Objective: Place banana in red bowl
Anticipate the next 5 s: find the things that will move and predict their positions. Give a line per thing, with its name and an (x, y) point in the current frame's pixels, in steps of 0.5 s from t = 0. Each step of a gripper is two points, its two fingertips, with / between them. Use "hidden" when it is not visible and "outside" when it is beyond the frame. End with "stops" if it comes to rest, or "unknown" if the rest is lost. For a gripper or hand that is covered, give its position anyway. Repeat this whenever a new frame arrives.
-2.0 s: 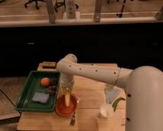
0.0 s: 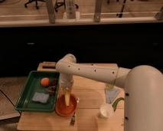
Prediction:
yellow banana: (67, 97) (67, 97) (67, 97) (67, 97) (67, 98) (68, 98) (66, 101) stops
robot's right gripper: (67, 95)/(64, 96) (67, 95)/(64, 96) (67, 95)/(63, 96) (67, 95)/(63, 96) (69, 95)/(61, 97) (74, 94)/(57, 97) (74, 94)/(57, 98) (74, 94)/(57, 97) (74, 93)/(57, 96) stops

